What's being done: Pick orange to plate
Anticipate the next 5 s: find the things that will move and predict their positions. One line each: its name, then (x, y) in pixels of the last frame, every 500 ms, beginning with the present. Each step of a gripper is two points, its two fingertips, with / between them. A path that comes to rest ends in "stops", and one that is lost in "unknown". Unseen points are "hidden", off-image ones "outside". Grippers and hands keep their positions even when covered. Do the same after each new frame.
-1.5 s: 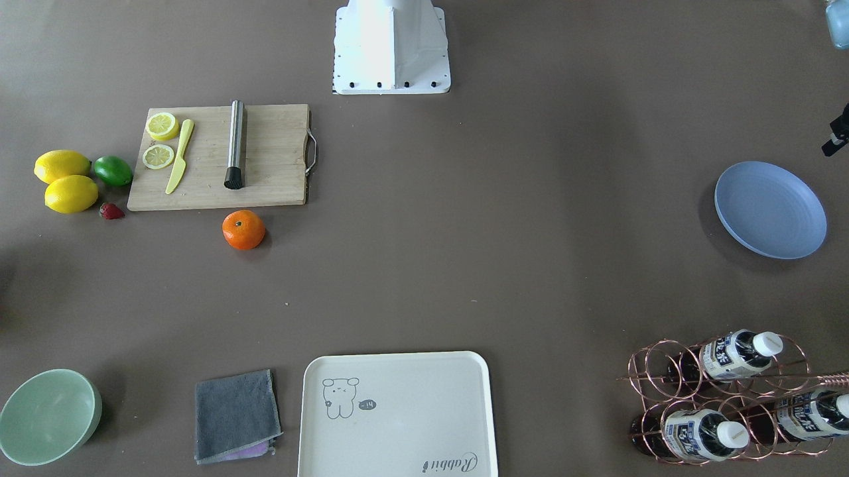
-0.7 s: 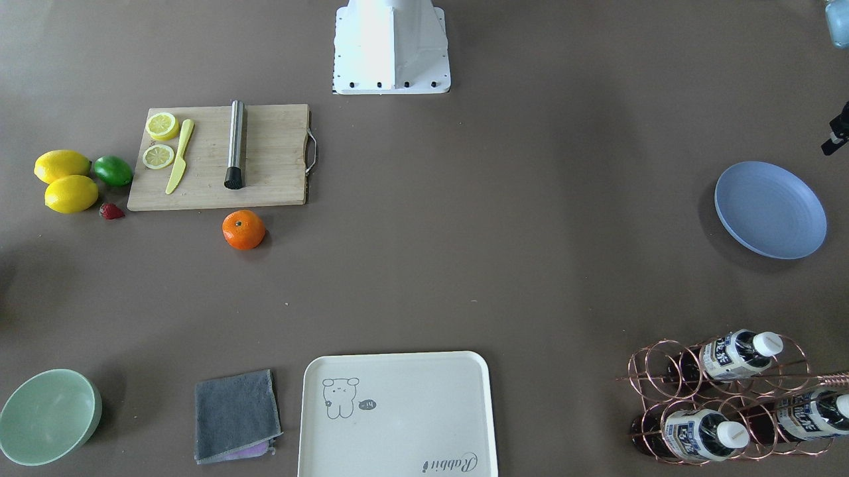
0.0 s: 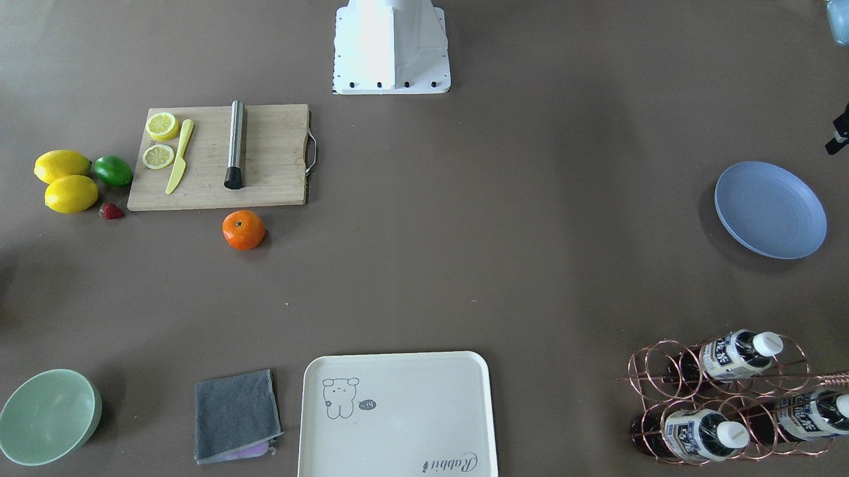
robot's left gripper: outside/(832, 157) outside/(835, 160) outside/(842, 158) outside/(843, 157) outside/(843, 157) outside/(843, 156) outside/(842, 157) outside/(845, 166) outside/(847, 183) outside/(834, 199) outside/(825, 206)

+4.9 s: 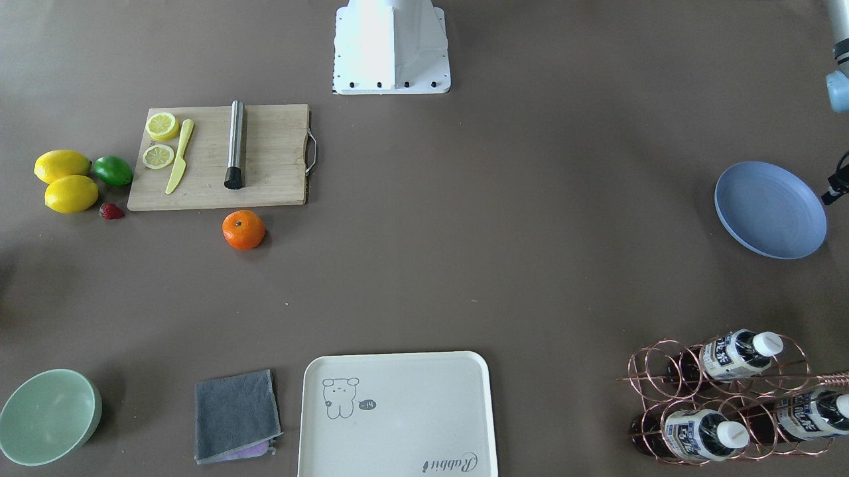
blue plate: (771, 209) (771, 209) (771, 209) (734, 212) (688, 215) (640, 217) (553, 208) (465, 198) (403, 191) (399, 186) (395, 181)
robot's left gripper: outside/(827, 206) (848, 217)/(807, 211) (835, 219)/(806, 215) (819, 218)/(817, 218) (796, 221)/(794, 221) (686, 209)/(684, 209) (546, 202)/(545, 203) (474, 184)/(473, 185) (452, 173)/(451, 173) (444, 165)/(442, 165) (455, 159)/(426, 162)
robot's right gripper: outside outside outside outside outside (82, 223)/(33, 235) (219, 209)/(173, 219) (272, 205)/(226, 212) (270, 210)/(223, 213) (269, 215)/(223, 219) (265, 219)/(232, 222)

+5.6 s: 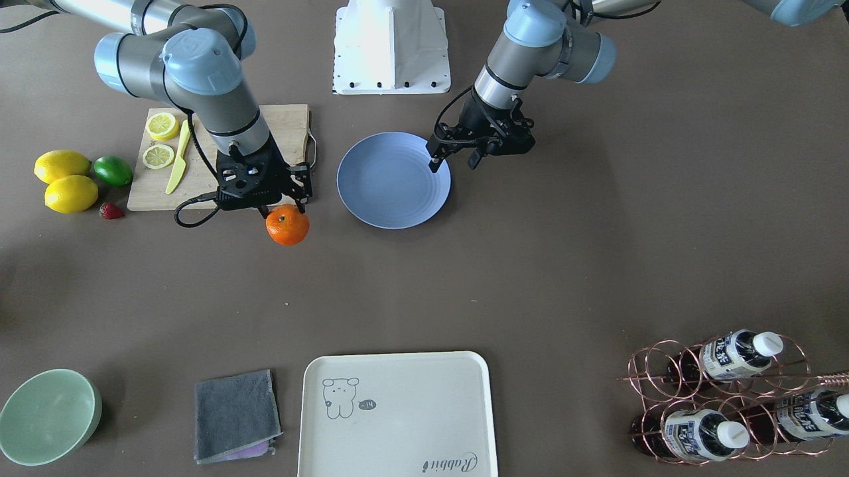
orange: (287, 225) (344, 185) (382, 160) (386, 162) stops
robot's left gripper: (472, 169)/(436, 172) (538, 196)/(500, 198) (573, 211)/(534, 212) (576, 212)/(537, 213) (576, 212)/(537, 213) (588, 216)/(547, 216) (682, 210)/(637, 208) (809, 184)/(760, 179) outside/(809, 154) outside/(818, 154) outside/(818, 155)
robot's right gripper: (302, 210)/(270, 215) (370, 169)/(340, 173) (396, 146)/(367, 151) (401, 152)/(372, 156) (405, 154)/(375, 158) (397, 155)/(352, 162) (276, 189)/(224, 200) (67, 202)/(7, 219) outside outside outside

